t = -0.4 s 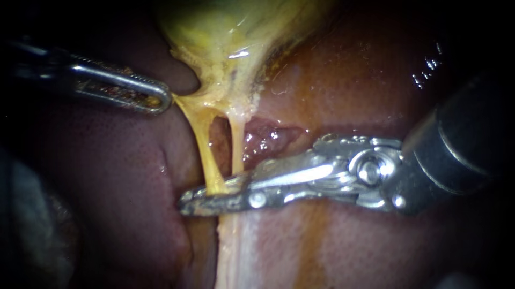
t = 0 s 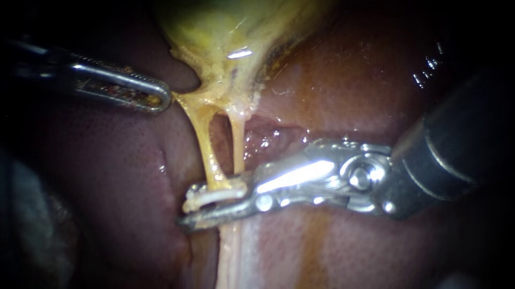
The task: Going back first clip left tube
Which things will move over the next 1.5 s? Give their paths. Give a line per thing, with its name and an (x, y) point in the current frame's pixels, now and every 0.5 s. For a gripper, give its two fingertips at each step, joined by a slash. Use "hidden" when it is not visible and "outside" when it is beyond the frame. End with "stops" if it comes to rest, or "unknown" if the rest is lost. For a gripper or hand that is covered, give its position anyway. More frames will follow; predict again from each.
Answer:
white surgical clip: (214, 195) (215, 183) stops
right gripper: (179, 223)/(188, 193) (185, 190)/(199, 144) (241, 201)/(245, 149) (298, 190)/(299, 135)

